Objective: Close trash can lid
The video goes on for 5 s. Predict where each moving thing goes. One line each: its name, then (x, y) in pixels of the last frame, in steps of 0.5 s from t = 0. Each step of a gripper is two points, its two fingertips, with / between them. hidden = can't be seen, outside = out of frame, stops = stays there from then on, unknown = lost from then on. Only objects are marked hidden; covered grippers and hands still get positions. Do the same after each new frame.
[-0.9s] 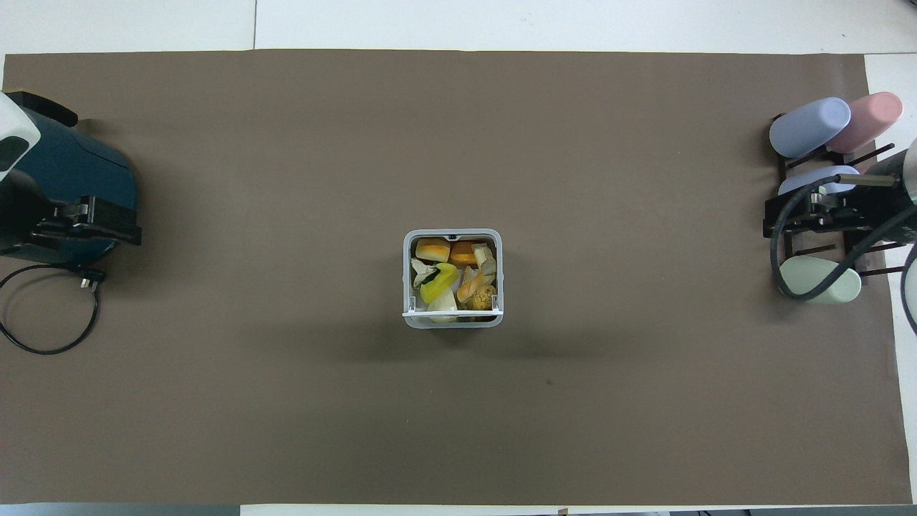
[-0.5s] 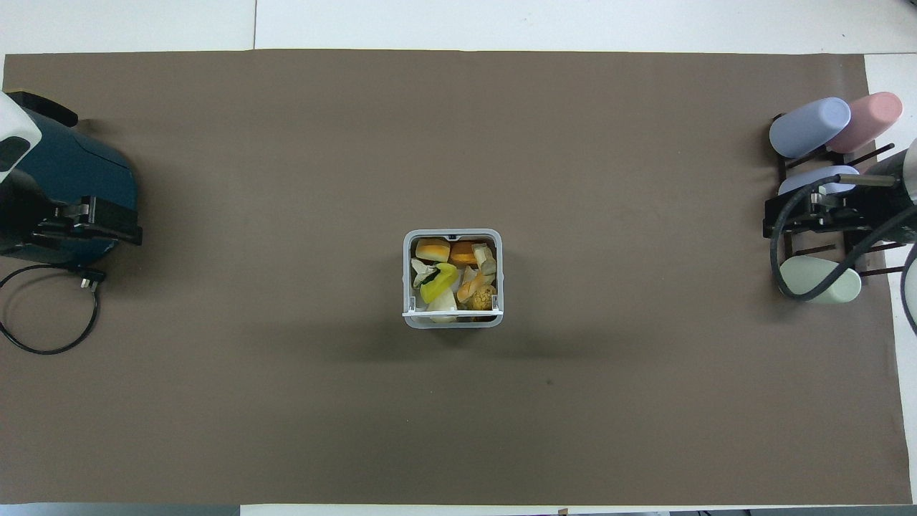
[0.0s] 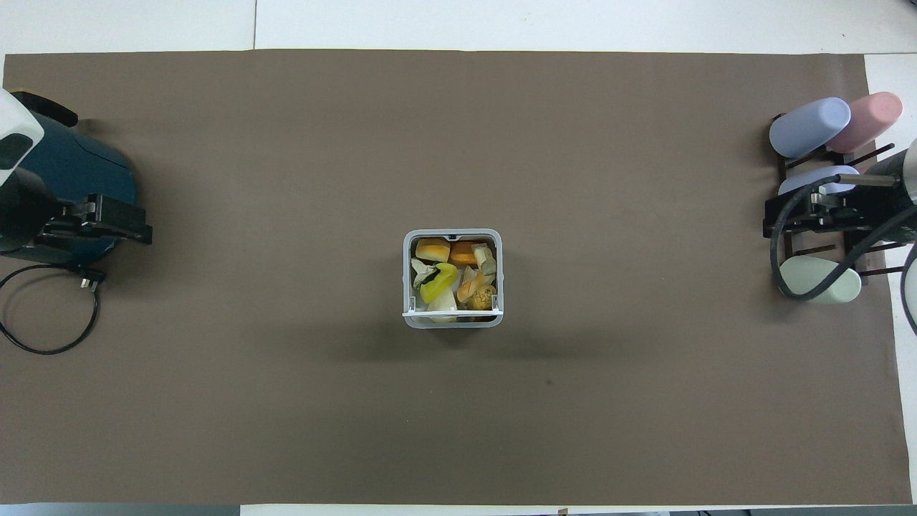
white trash can lid: (453, 314) (453, 314) (453, 314) (453, 314) (453, 313) (453, 300) (453, 288) (453, 279) stops
robot's left gripper: (143, 234)/(68, 242) (224, 256)/(193, 257) (378, 341)/(377, 341) (445, 359)/(444, 359) (448, 332)/(447, 332) (433, 295)/(433, 295) (440, 279)/(440, 280) (434, 258)/(434, 258) stops

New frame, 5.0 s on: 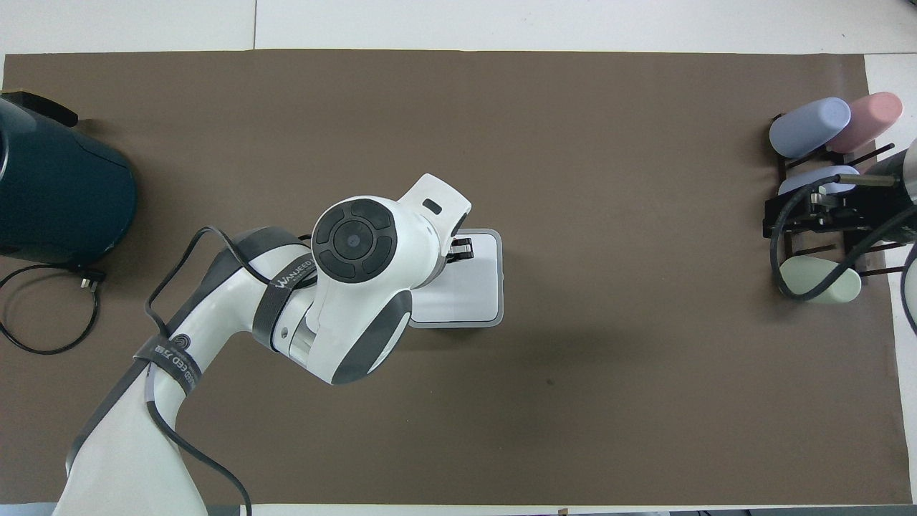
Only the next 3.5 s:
robot's left gripper: (439, 254)/(438, 254) (441, 252)/(441, 252) (442, 251)/(442, 252) (444, 251)/(443, 251) (434, 241)/(433, 241) (338, 224)/(337, 224) (167, 227)/(166, 227) (131, 240)/(82, 238)

